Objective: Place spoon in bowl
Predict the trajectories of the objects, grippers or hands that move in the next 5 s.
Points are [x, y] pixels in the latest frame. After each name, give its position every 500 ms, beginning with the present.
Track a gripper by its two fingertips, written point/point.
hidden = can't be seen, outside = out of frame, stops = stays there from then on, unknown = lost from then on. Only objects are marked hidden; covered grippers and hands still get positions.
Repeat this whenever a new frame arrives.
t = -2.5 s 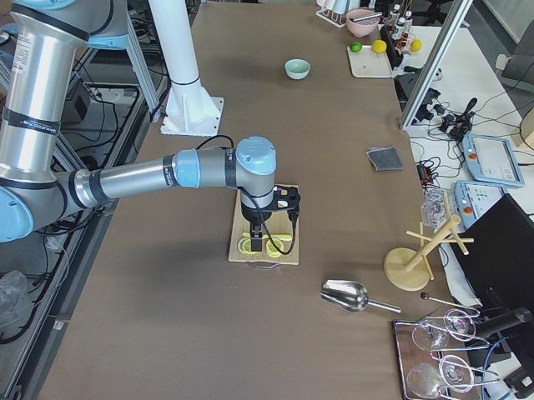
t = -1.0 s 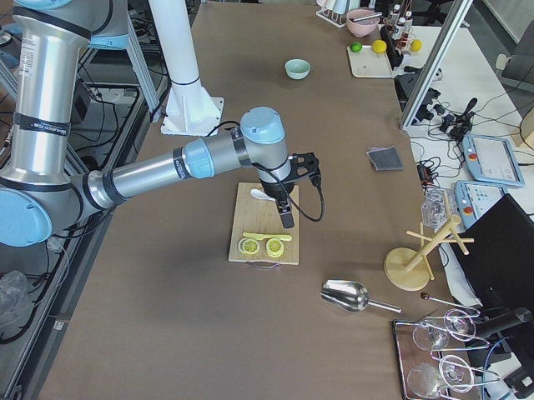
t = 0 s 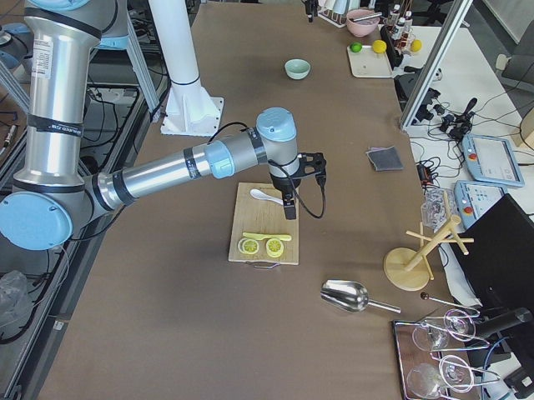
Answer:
pale green bowl: [297, 69] [297, 69] [297, 70] [300, 79] [303, 87] [302, 96] [299, 104] [297, 108] stops
robot's left gripper: [313, 23]/[309, 28] [306, 51]/[303, 56] [302, 62]/[300, 66] [303, 65]/[302, 66] [306, 80]/[306, 81] [299, 97]/[299, 98] [299, 99]/[299, 101] [307, 69]/[303, 76] [314, 34]/[309, 41] [315, 26]/[309, 33] [315, 26]/[309, 34]
robot's right gripper: [291, 190]/[292, 215] [291, 179]/[290, 202] [290, 177]/[290, 200] [290, 177]/[290, 199] [290, 177]/[290, 199] [290, 176]/[290, 199] [289, 175]/[289, 197] [288, 174]/[286, 195] [282, 176]/[277, 194] [280, 187]/[276, 203] [280, 194]/[276, 205]

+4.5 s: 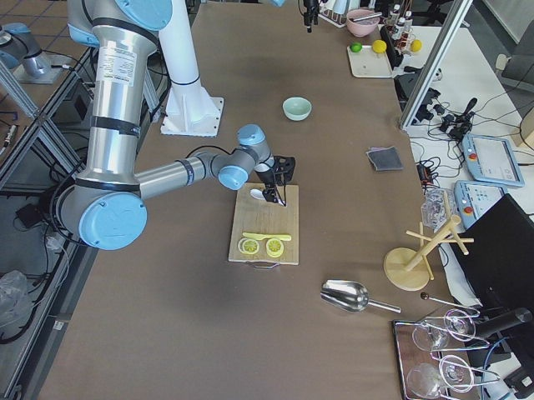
white spoon: [267, 197] [267, 196] [268, 195] [274, 178] [285, 147] [296, 116] [299, 112] [300, 112] [300, 112] hidden hidden
robot's left gripper: [315, 26]/[309, 33] [315, 26]/[309, 34] [315, 26]/[309, 33] [315, 26]/[309, 34] [315, 27]/[309, 34] [315, 27]/[309, 34] [315, 27]/[309, 34] [315, 27]/[309, 34] [316, 25]/[310, 32] [319, 2]/[313, 9] outside
robot's right gripper: [280, 188]/[276, 203] [279, 194]/[276, 205] [278, 196]/[276, 202] [279, 180]/[278, 183] [289, 144]/[287, 146] [300, 117]/[297, 119] [305, 108]/[303, 110] [307, 106]/[300, 112] [310, 105]/[302, 118] [308, 127]/[307, 143] [305, 171]/[311, 190]

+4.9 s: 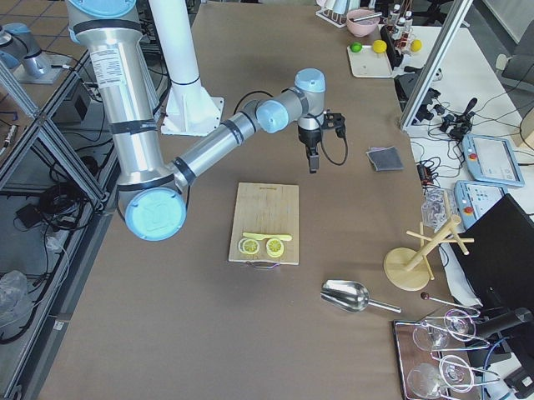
robot's right gripper: [307, 163]/[312, 182] [280, 220]/[285, 245] [257, 245]/[256, 275] [253, 241]/[252, 270] stops

